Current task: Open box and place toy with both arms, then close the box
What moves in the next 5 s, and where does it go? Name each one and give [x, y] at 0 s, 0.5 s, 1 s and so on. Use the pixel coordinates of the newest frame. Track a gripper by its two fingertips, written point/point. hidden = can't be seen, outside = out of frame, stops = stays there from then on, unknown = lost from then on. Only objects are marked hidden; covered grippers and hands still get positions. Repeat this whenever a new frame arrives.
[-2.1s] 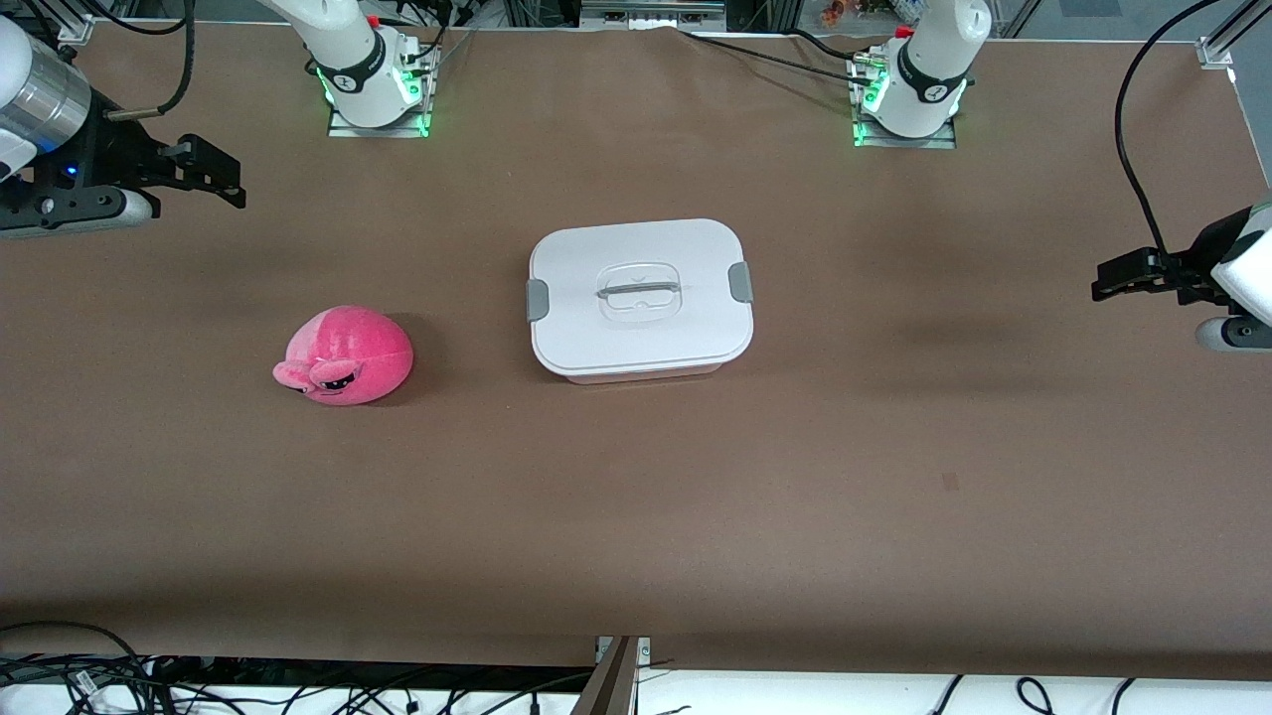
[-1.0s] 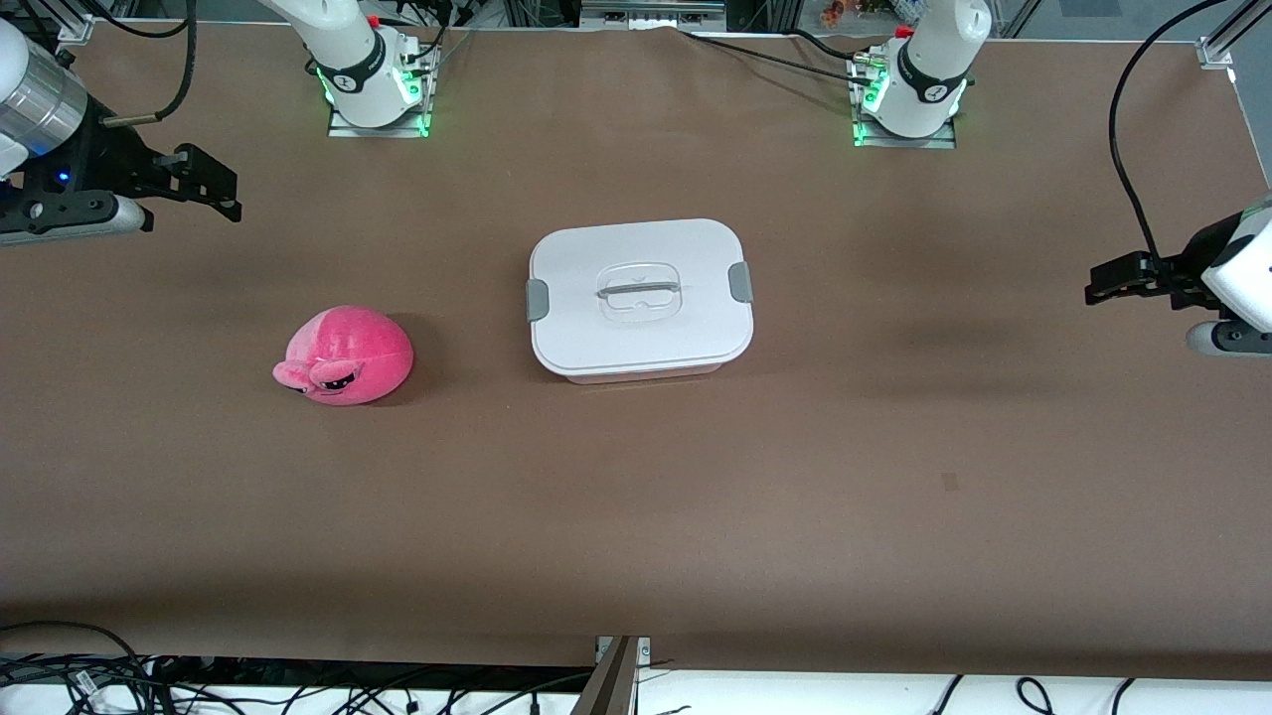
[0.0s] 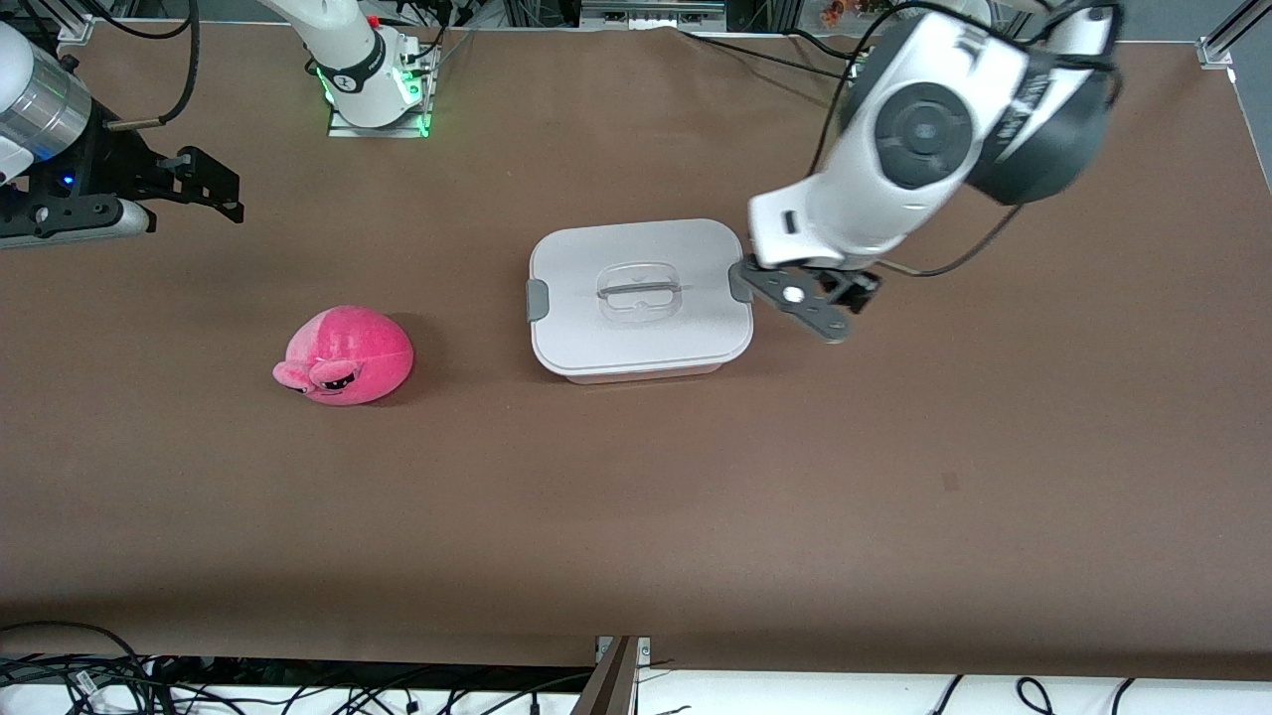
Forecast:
white box lid with handle: [640, 296] [640, 296] [640, 296] [640, 296] [640, 296] [664, 294] [725, 289] [839, 307] [997, 346] [1045, 350] [1045, 350]
robot's left gripper: [774, 258]/[833, 298] [683, 271]/[710, 327] [640, 275]/[651, 330] [640, 269]/[648, 323] [641, 286]/[643, 305] [640, 286]/[640, 290] [686, 266]/[687, 270] [834, 295]/[835, 300] [1031, 342]/[1033, 347] [1058, 343]/[1060, 348] [1055, 343]/[1057, 348]
robot's right gripper: [157, 224]/[237, 216] [157, 224]/[237, 216] [158, 224]/[238, 216] [159, 224]/[239, 216] [159, 224]/[239, 216] [159, 225]/[239, 216] [187, 254]/[263, 246] [278, 333]/[341, 326] [288, 346]/[346, 337] [308, 347]/[340, 341] [318, 343]/[323, 342]

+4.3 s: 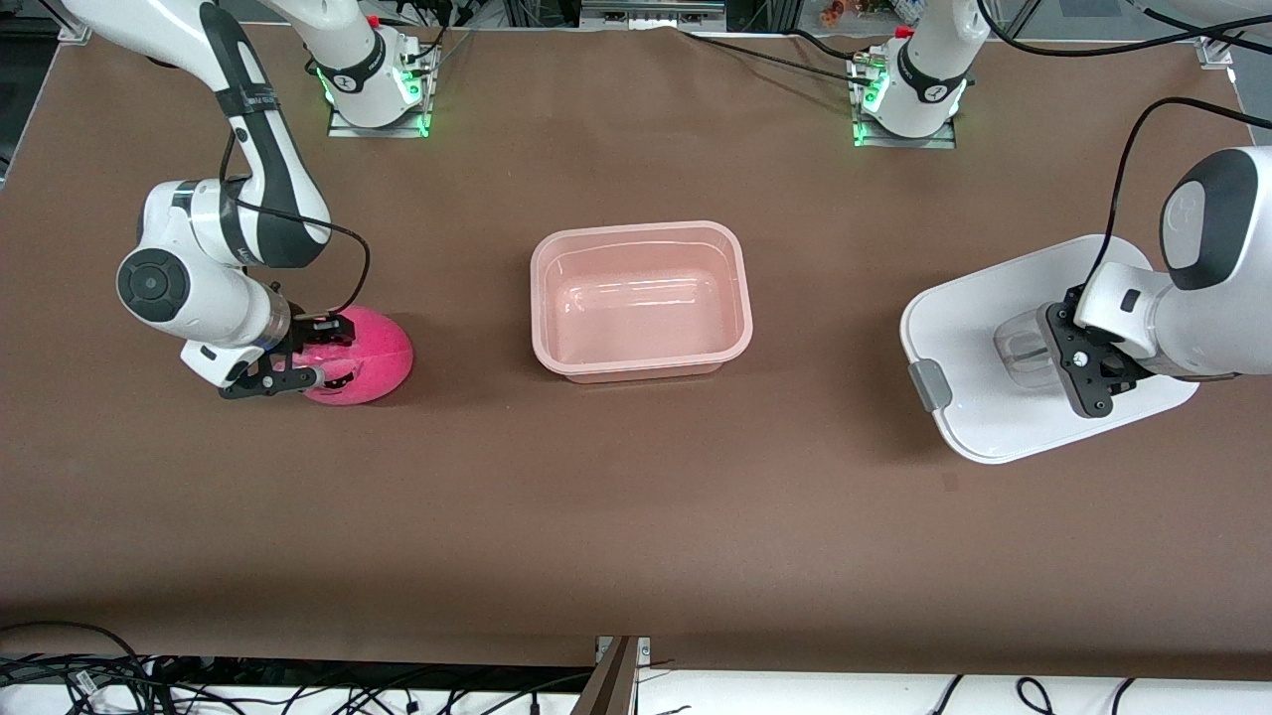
pink plush toy: [348, 355] [362, 350] [375, 344] [407, 332] [487, 305] [567, 277] [587, 287] [593, 304] [614, 312] [635, 316] [639, 314]
robot's right gripper: [299, 347]/[344, 340] [320, 345]/[326, 344] [315, 340]/[320, 339] [378, 314]/[382, 309] [514, 248]/[516, 242] [580, 247]/[581, 242] [589, 265]/[590, 260] [593, 289]/[594, 285] [605, 321]/[606, 314] [643, 347]/[650, 306] [556, 384]/[586, 328]

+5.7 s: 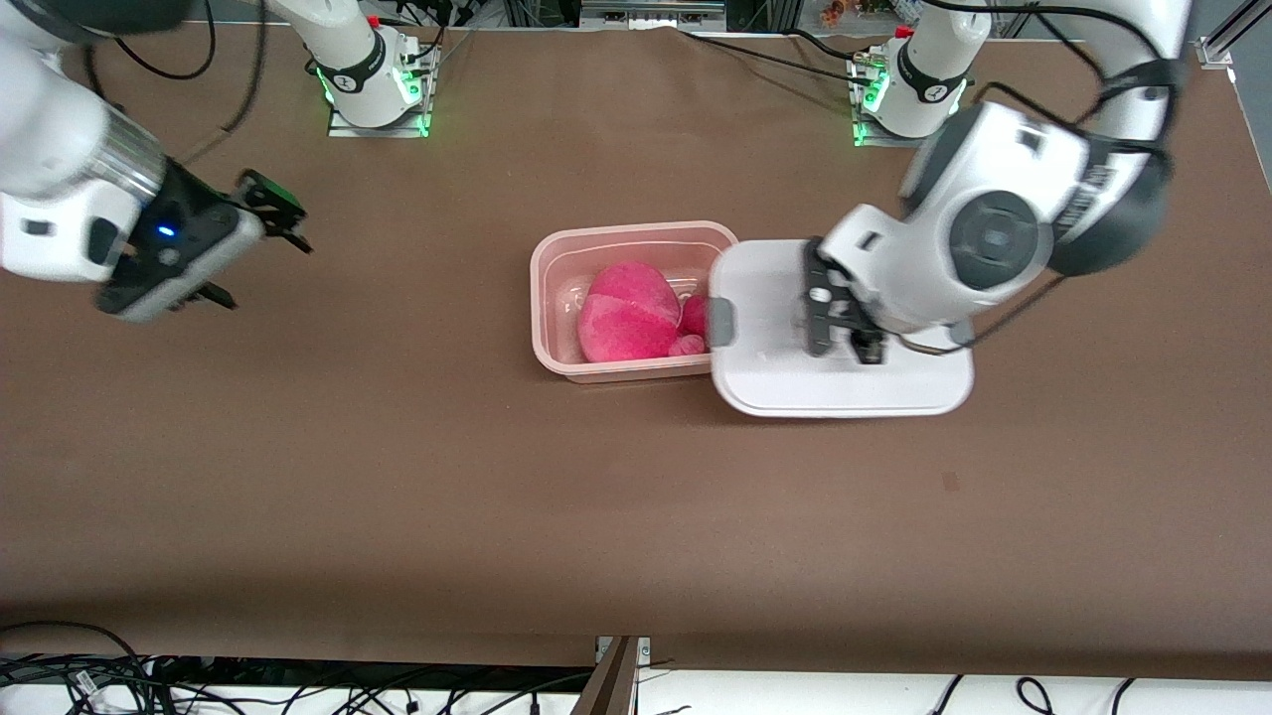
white box lid with handle: [841, 328] [663, 288] [648, 290] [643, 293] stops
robot's left gripper: [843, 319]/[844, 325] [668, 279]/[669, 283] [648, 275]/[648, 279] [643, 284]/[644, 288] [641, 286]/[641, 290] [639, 289]/[640, 293] [639, 292]/[640, 296] [635, 298]/[643, 333] [719, 349]/[753, 405] [882, 414]/[939, 463] [1072, 389]/[1160, 420]
robot's right gripper: [229, 297]/[299, 248] [122, 212]/[200, 189] [148, 202]/[227, 187] [138, 211]/[220, 198] [140, 211]/[222, 199] [144, 208]/[226, 197] [152, 205]/[234, 193] [153, 205]/[234, 193] [147, 205]/[230, 194] [147, 206]/[230, 195] [150, 216]/[233, 205]

